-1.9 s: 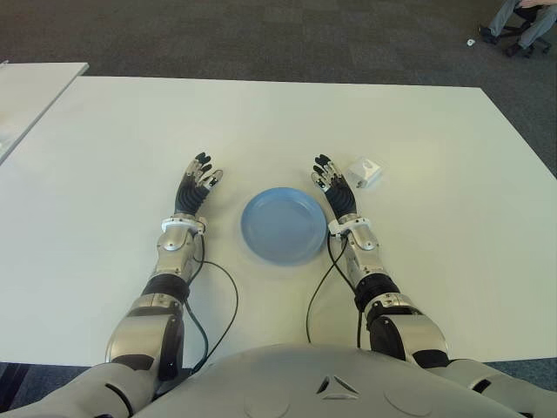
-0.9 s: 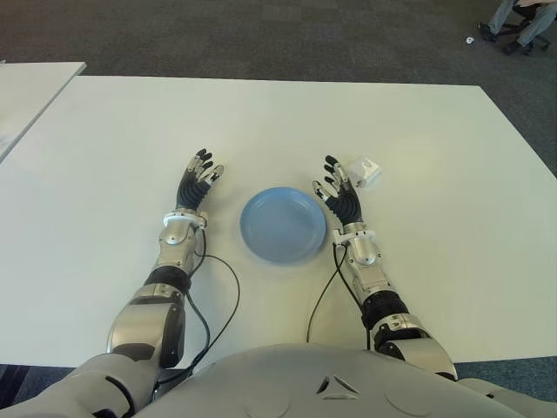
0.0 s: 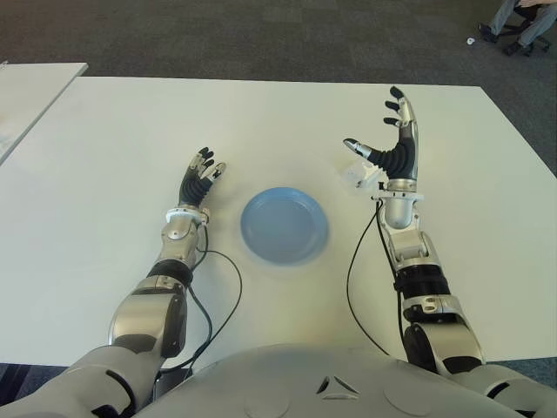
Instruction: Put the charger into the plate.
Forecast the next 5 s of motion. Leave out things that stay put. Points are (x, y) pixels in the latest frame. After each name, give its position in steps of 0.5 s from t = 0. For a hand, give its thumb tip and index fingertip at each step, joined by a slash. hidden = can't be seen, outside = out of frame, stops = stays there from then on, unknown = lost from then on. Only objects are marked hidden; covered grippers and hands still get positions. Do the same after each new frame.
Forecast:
right robot hand: (344, 140)/(392, 87) (354, 102)/(401, 51) (357, 100)/(396, 61) (357, 121)/(386, 95) (358, 131)/(382, 112) (354, 143)/(376, 128) (344, 163)/(365, 152) (340, 167)/(360, 155) (339, 168)/(359, 155) (339, 168)/(359, 156) (338, 174)/(357, 158)

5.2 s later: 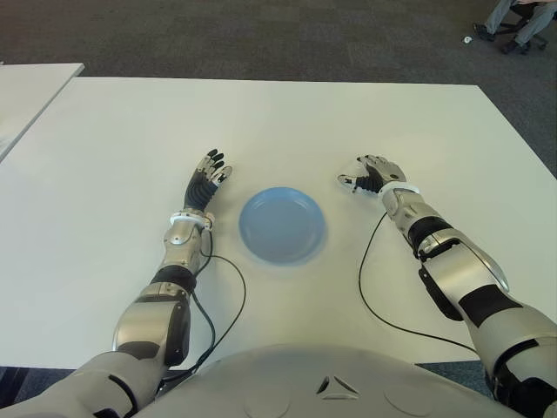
white charger: (359, 174) (359, 174) (359, 174) (359, 175) (358, 176) (357, 171) (355, 165) (346, 153) (324, 140) (293, 159) (283, 179)
right robot hand: (338, 178)/(357, 159) (338, 181)/(356, 159) (338, 182)/(356, 160) (339, 184)/(357, 160) (341, 187)/(358, 161) (340, 184)/(357, 156) (339, 179)/(355, 149) (329, 170)/(345, 135) (305, 161)/(319, 119) (279, 185)/(285, 135) (272, 204)/(274, 155)

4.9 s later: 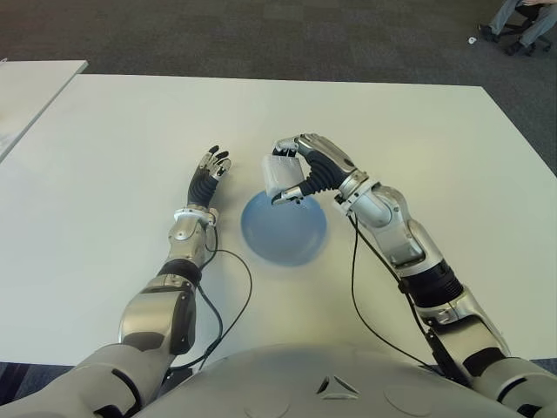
white charger: (283, 176) (285, 189) (290, 203) (292, 235) (293, 237) (291, 232) stops
right robot hand: (272, 202)/(273, 152) (272, 214)/(275, 167) (281, 225)/(271, 171) (281, 218)/(269, 160) (283, 206)/(268, 151) (287, 185)/(273, 134) (295, 140)/(296, 97) (306, 130)/(324, 82) (290, 173)/(314, 130) (293, 186)/(313, 148) (294, 190)/(310, 156)

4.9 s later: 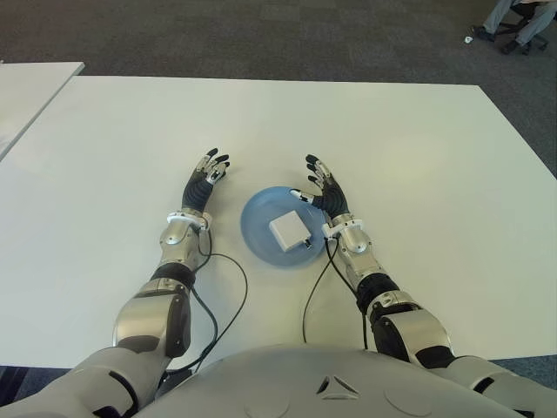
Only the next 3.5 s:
left robot hand: (224, 165)/(217, 149) (221, 165)/(214, 149) (218, 165)/(211, 149) (216, 165)/(208, 150) (214, 165)/(207, 150) (213, 166)/(206, 150) (211, 166)/(203, 151) (209, 166)/(201, 151)
right robot hand: (291, 192)/(306, 157) (307, 185)/(325, 155) (319, 178)/(338, 152) (329, 171)/(346, 151) (337, 166)/(352, 151) (339, 165)/(351, 150) stops

